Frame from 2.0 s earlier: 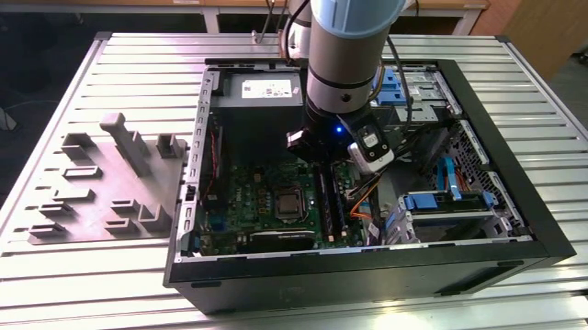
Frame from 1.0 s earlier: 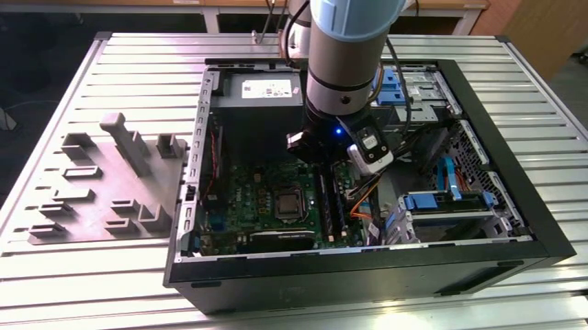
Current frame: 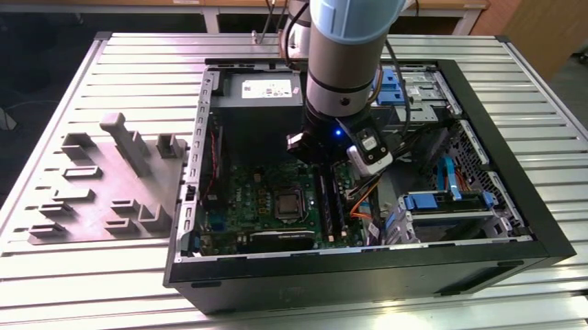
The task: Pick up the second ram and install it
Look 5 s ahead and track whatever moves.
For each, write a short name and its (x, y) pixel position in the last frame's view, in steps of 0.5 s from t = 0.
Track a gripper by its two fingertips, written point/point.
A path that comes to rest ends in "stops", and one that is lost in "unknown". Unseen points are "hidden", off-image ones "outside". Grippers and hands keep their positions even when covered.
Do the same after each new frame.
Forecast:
gripper: (319, 173)/(319, 173) (319, 174)/(319, 174) (319, 174)/(319, 174) (319, 173)/(319, 173) (320, 169)/(320, 169) (320, 168)/(320, 168) (321, 174)/(321, 174) (323, 182)/(323, 182) (324, 191)/(324, 191) (326, 200)/(326, 200) (327, 207)/(327, 207)

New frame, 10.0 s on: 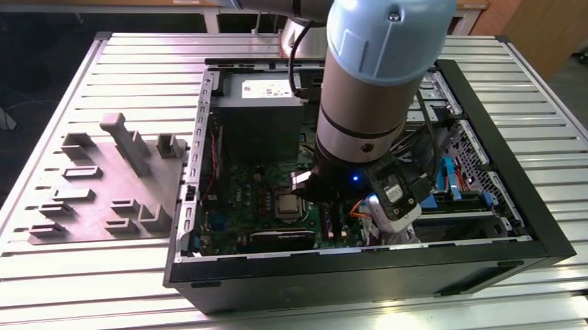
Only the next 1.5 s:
gripper: (329, 209)/(328, 209) (327, 202)/(327, 202) (326, 197)/(326, 197) (327, 193)/(327, 193)

